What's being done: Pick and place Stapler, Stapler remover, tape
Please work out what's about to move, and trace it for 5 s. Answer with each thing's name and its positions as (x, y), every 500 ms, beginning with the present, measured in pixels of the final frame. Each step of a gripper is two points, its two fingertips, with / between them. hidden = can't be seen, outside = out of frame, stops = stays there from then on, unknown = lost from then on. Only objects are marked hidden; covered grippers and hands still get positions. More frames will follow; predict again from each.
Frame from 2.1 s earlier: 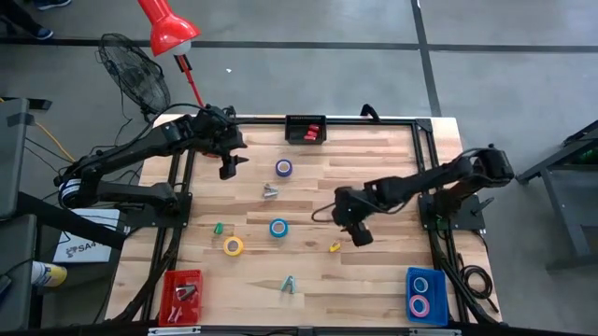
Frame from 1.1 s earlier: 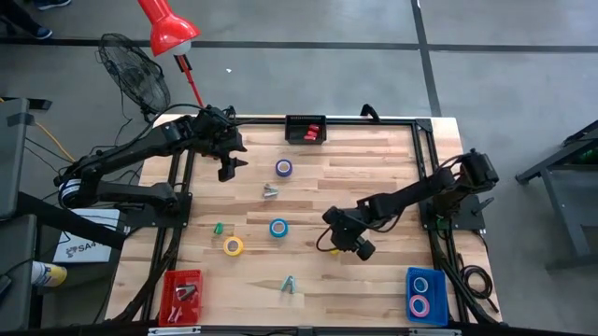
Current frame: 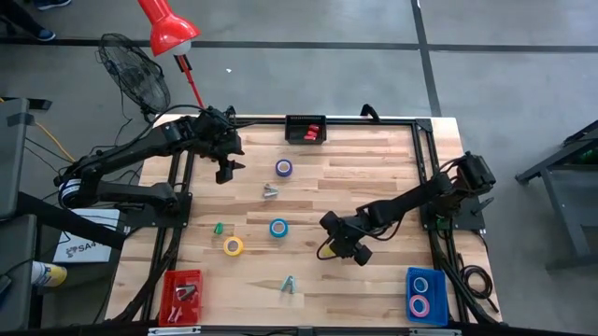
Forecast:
small yellow stapler: (332, 248) (330, 249) (332, 251) hidden (326, 181) (321, 132) (310, 121) (310, 126) (299, 135) stops
robot's left gripper: (244, 153)/(245, 165) (244, 153)/(245, 165) (244, 153)/(245, 165) (244, 153)/(245, 165) (246, 150)/(247, 162) (248, 146)/(250, 158) (246, 139)/(250, 150) (245, 137)/(251, 148) (246, 137)/(251, 148) (259, 142)/(262, 153) (272, 156)/(275, 165)
robot's right gripper: (335, 253)/(328, 244) (332, 256)/(324, 248) (331, 253)/(328, 250) (331, 237)/(330, 233) (324, 185)/(325, 181) (319, 136)/(320, 134) (310, 124)/(312, 122) (311, 130)/(314, 128) (313, 131)/(316, 128) (324, 122)/(328, 117) (339, 117)/(344, 111)

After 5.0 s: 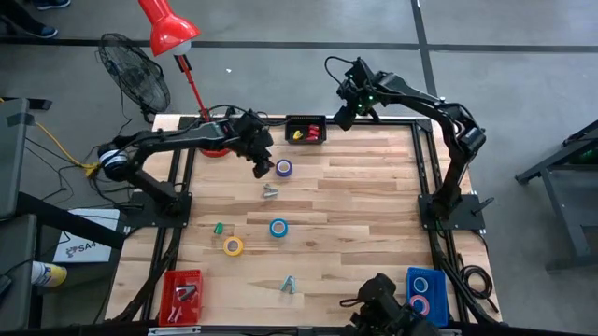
dark blue tape roll: (284, 168) (284, 168) (284, 168) (283, 168) (283, 169) (285, 165) (301, 144) (314, 115) (320, 103) (323, 99) (331, 93)
robot's left gripper: (272, 156)/(275, 165) (272, 157)/(279, 161) (276, 154)/(284, 159) (274, 156)/(282, 161) (272, 161)/(280, 167) (274, 168)/(277, 171) (297, 144)/(298, 145) (313, 102)/(314, 104) (321, 92)/(322, 94) (324, 90)/(324, 92) (333, 84)/(334, 86)
robot's right gripper: (339, 117)/(344, 111) (343, 116)/(348, 111) (343, 116)/(348, 111) (346, 115)/(350, 110) (348, 114)/(353, 109) (349, 115)/(353, 110) (340, 125)/(342, 120) (335, 122)/(333, 116) (328, 115)/(326, 108) (327, 114)/(324, 106) (330, 108)/(327, 100)

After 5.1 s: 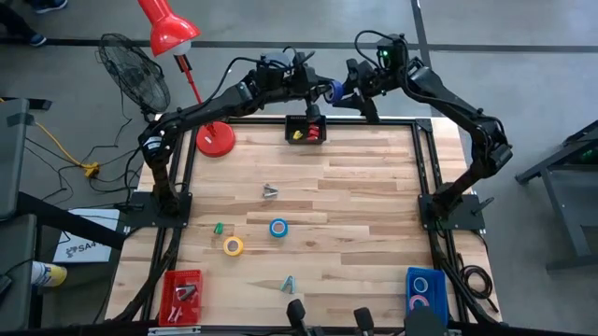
dark blue tape roll: (333, 91) (336, 95) (343, 103) (367, 143) (398, 196) (410, 240) (417, 271) (418, 284) hidden hidden hidden
robot's left gripper: (335, 83)/(335, 85) (335, 84)/(336, 88) (327, 78)/(330, 97) (302, 87)/(302, 106) (286, 108)/(285, 126) (289, 111)/(287, 128) stops
robot's right gripper: (330, 108)/(327, 100) (330, 105)/(329, 103) (335, 111)/(335, 110) (368, 155)/(368, 154) (395, 205)/(397, 204) (408, 250)/(410, 249) (408, 279)/(410, 279) (432, 299)/(434, 297) (422, 312)/(424, 311) (416, 315)/(420, 314) (416, 318)/(426, 313)

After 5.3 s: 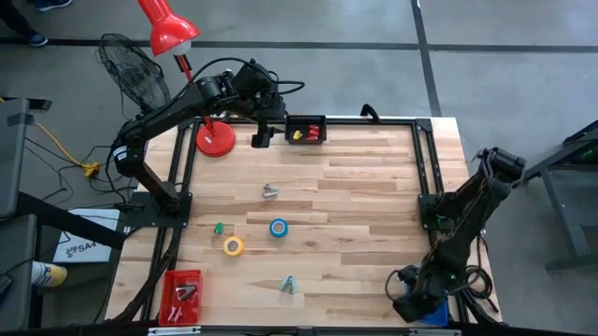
robot's left gripper: (287, 114)/(285, 131) (281, 119)/(278, 136) (272, 125)/(270, 141) (260, 134)/(265, 149) (262, 167)/(269, 181) (269, 193)/(278, 206) (278, 201)/(287, 214) (286, 214)/(294, 226) (272, 214)/(280, 226) (269, 219)/(276, 229) (275, 221)/(276, 222)
robot's right gripper: (420, 320)/(430, 314) (402, 287)/(411, 282) (380, 232)/(387, 225) (373, 190)/(381, 183) (376, 174)/(383, 166) stops

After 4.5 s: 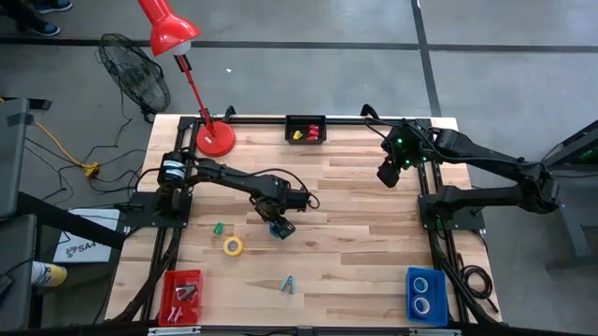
light blue tape roll: (278, 228) (278, 228) (312, 176) (323, 165) (334, 154) (343, 146) (345, 148) (346, 149) (357, 160) (369, 171) hidden
robot's left gripper: (269, 219)/(276, 229) (275, 221)/(276, 222) (307, 166)/(308, 169) (332, 143)/(333, 146) (338, 139)/(339, 142) (342, 132)/(343, 136) (344, 134)/(345, 138) (342, 129)/(345, 142) (328, 133)/(329, 150) (297, 129)/(298, 147) (293, 131)/(293, 148)
robot's right gripper: (379, 169)/(385, 161) (379, 170)/(384, 161) (361, 173)/(362, 164) (346, 168)/(344, 156) (343, 165)/(341, 152) (344, 165)/(341, 154) (342, 161)/(341, 158) (342, 161)/(341, 159) (345, 159)/(345, 157) (371, 189)/(371, 188) (394, 222)/(395, 221)

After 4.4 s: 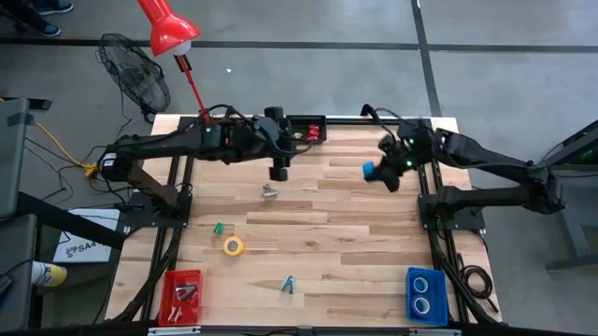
light blue tape roll: (369, 171) hidden hidden hidden hidden hidden hidden hidden (421, 285) stops
robot's left gripper: (300, 130)/(301, 147) (294, 130)/(294, 147) (293, 136)/(290, 153) (294, 140)/(291, 156) (294, 140)/(290, 156) (294, 140)/(290, 157) (294, 141)/(290, 157) (294, 142)/(290, 157) (292, 142)/(287, 157) (276, 135)/(275, 151) (248, 144)/(250, 159)
robot's right gripper: (363, 179)/(363, 178) (392, 215)/(393, 215) (409, 258)/(411, 257) (422, 280)/(423, 279) (419, 288)/(421, 287) (416, 289)/(418, 289) (416, 291)/(421, 289) (414, 293)/(424, 289) (404, 269)/(413, 265) (387, 228)/(394, 223) (378, 199)/(384, 192)

